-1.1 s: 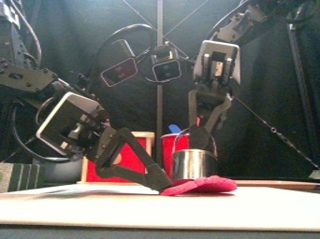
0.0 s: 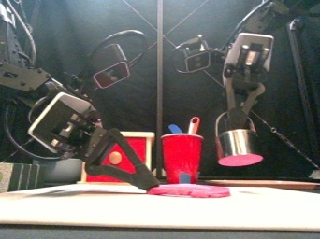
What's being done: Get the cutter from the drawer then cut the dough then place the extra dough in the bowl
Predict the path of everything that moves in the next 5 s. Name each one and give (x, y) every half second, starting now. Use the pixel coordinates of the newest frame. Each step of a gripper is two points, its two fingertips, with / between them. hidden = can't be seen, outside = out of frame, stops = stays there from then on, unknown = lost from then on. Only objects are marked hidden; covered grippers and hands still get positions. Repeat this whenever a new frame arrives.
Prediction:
round metal cutter: (238, 141) (245, 160) (249, 171) stops
pink dough: (189, 191) (177, 187) (169, 186) (168, 188) (167, 189) (167, 189) (166, 178) (163, 152) (161, 126) (131, 103) (101, 80)
robot's left gripper: (129, 172)/(127, 173) (128, 154)/(127, 153) (131, 145)/(130, 142) (146, 147)/(146, 146) (154, 153)/(150, 155) (153, 170)/(148, 172) (153, 176)/(149, 177) (162, 155)/(161, 154) (150, 101)/(150, 97) (143, 91)/(144, 89) (89, 70)/(89, 66)
robot's right gripper: (237, 125)/(235, 129) (251, 135)/(249, 141) (236, 121)/(232, 138) (182, 83)/(182, 107) (183, 84)/(183, 108) (194, 99)/(194, 120) (205, 100)/(204, 121) (205, 99)/(204, 121) (217, 87)/(214, 111) stops

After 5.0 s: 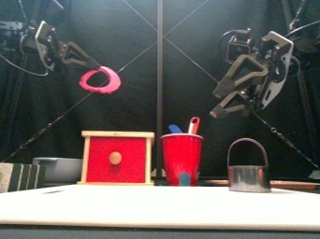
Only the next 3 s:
pink dough: (101, 80) (74, 116) (61, 145) (64, 155) hidden hidden hidden
robot's left gripper: (89, 70)/(89, 66) (69, 107)/(70, 104) (63, 135)/(63, 133) (68, 137)/(69, 136) (68, 137)/(71, 133) (86, 117)/(89, 110) (102, 64)/(96, 50)
robot's right gripper: (218, 88)/(215, 111) (218, 88)/(215, 112) (217, 91)/(214, 114) (212, 94)/(210, 117) (212, 95)/(210, 117) (211, 95)/(209, 117) (191, 61)/(184, 81)

